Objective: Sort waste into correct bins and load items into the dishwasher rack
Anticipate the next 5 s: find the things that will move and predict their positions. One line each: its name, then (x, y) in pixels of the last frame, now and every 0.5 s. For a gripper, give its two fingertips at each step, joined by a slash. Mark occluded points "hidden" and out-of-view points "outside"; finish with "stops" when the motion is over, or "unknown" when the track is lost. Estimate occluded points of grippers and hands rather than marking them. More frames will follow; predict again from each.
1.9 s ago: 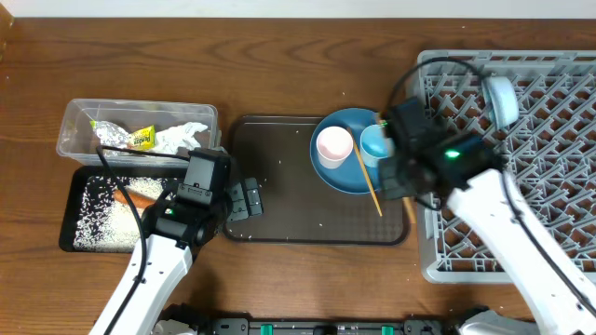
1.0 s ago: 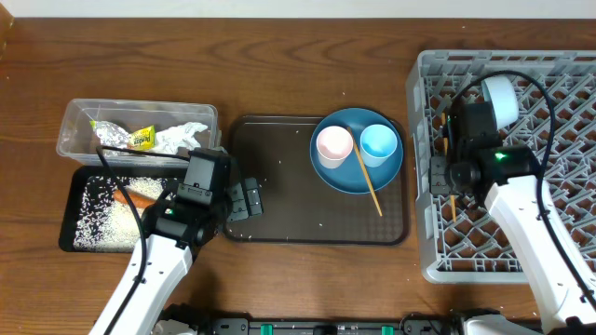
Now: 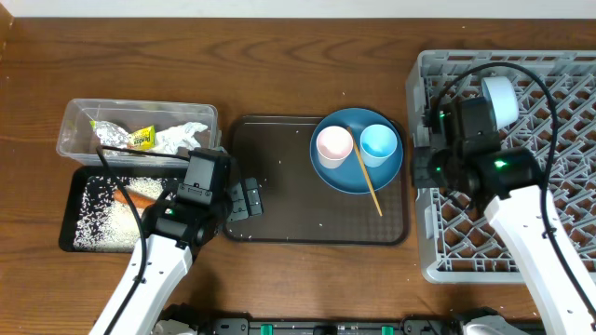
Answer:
wooden chopstick: (365, 172) (365, 172) (365, 172) (362, 172) (361, 173) (360, 174) (380, 169) (399, 163) (426, 159) (438, 163) (438, 167)
robot's right gripper: (410, 165)/(426, 164) (368, 176)/(382, 174) (364, 185)/(378, 183) (357, 187)/(369, 184) (357, 187)/(367, 185) (364, 187)/(364, 187) (369, 186)/(369, 186) (390, 182)/(390, 182) (440, 174)/(440, 174) (445, 181)/(445, 181) (447, 183)/(447, 183)

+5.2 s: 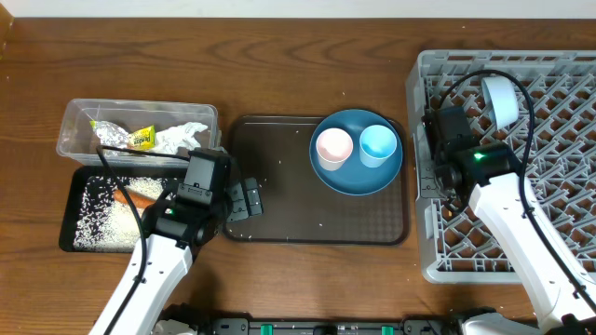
pink cup: (333, 149) (333, 149) (333, 149) (333, 149) (333, 149) (333, 149) (333, 149) (333, 149) (333, 149) (327, 140) (316, 138)
robot's left gripper: (212, 201)/(256, 193) (212, 201)/(256, 193) (212, 201)/(256, 193) (212, 201)/(256, 193) (212, 201)/(256, 193) (237, 192)/(273, 186) (281, 154)/(311, 148) (304, 148)/(330, 142) (316, 153)/(324, 151) (314, 136)/(315, 136) (280, 133)/(281, 133)
robot's right gripper: (446, 181)/(446, 181) (446, 185)/(446, 185) (445, 185)/(445, 185) (438, 185)/(452, 184) (420, 186)/(470, 184) stops

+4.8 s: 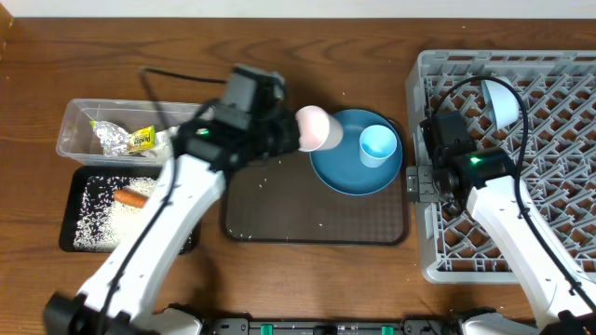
pink cup: (318, 128) (314, 152) (320, 171) (316, 175) (318, 184) (332, 198) (346, 213) (351, 217) (355, 218) (355, 217) (364, 193)
pale blue bowl: (500, 101) (500, 101) (495, 103) (487, 106) stops
robot's left gripper: (294, 134)/(295, 134) (296, 153)/(297, 153) (303, 164)/(304, 165) (277, 155)/(277, 155) (317, 190)/(318, 190) (324, 193)/(325, 193) (331, 201)/(332, 201) (336, 206)/(336, 207) (342, 209)/(343, 210) (340, 210)/(342, 212) (327, 213)/(331, 216)
robot's right gripper: (420, 186)/(470, 185) (418, 186)/(468, 184) (381, 209)/(422, 201) (401, 195)/(429, 190) (395, 230)/(406, 205) (381, 258)/(378, 213) (376, 253)/(370, 205) (374, 239)/(369, 206) (372, 242)/(365, 208) (370, 239)/(363, 209) (374, 211)/(374, 185)

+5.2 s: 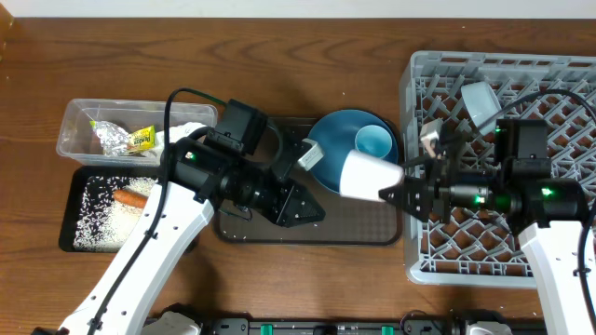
pink cup: (371, 177) (418, 171) (472, 155) (478, 153) (468, 143) (460, 141) (455, 142) (455, 147) stops
robot's left gripper: (320, 213)/(324, 216) (303, 207)/(308, 209) (254, 176)/(297, 193) (250, 174)/(295, 191) (250, 173)/(295, 190) (250, 173)/(295, 190) (250, 173)/(295, 190) (250, 173)/(295, 190) (250, 173)/(295, 190) (247, 172)/(292, 189) (246, 171)/(291, 188)
robot's right gripper: (380, 191)/(389, 173) (421, 178)/(444, 178) (468, 167)/(500, 171) (468, 154)/(499, 158) (459, 146)/(489, 150) (450, 139)/(478, 143) (441, 143)/(479, 148) (449, 144)/(487, 148) (452, 155)/(489, 163) (443, 160)/(482, 168) (451, 156)/(471, 159)

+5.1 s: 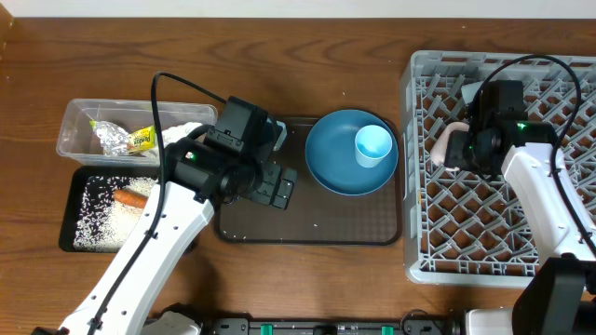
pink cup: (452, 146) (451, 149) (450, 151) (457, 144) (452, 148) (445, 151) (444, 148) (446, 145) (442, 148) (438, 154) hidden
robot's right gripper: (448, 155)/(474, 159) (447, 134)/(482, 139) (441, 134)/(470, 138) (450, 126)/(476, 129) (447, 129)/(474, 132) (435, 132)/(461, 135) (439, 123)/(465, 125) (439, 124)/(466, 125) (432, 124)/(473, 126) (417, 142)/(446, 143) (410, 171)/(430, 173)

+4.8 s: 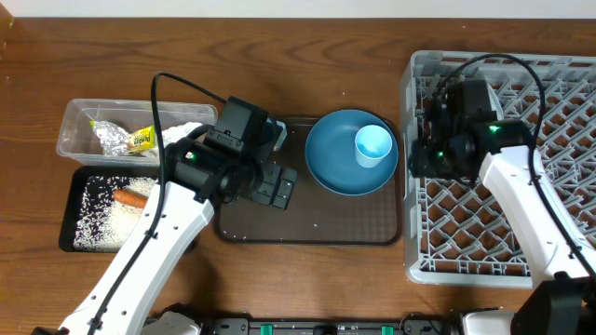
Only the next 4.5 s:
robot's left gripper: (246, 171)/(291, 188) (246, 171)/(291, 188) (246, 171)/(291, 188) (246, 171)/(291, 188) (246, 171)/(291, 188) (246, 171)/(291, 188) (276, 131)/(322, 142) (332, 132)/(374, 133) (342, 148)/(373, 147) (358, 144)/(359, 144)
robot's right gripper: (409, 166)/(429, 167) (405, 187)/(419, 188) (416, 194)/(424, 194) (416, 187)/(427, 187) (417, 174)/(445, 174) (409, 144)/(459, 143) stops

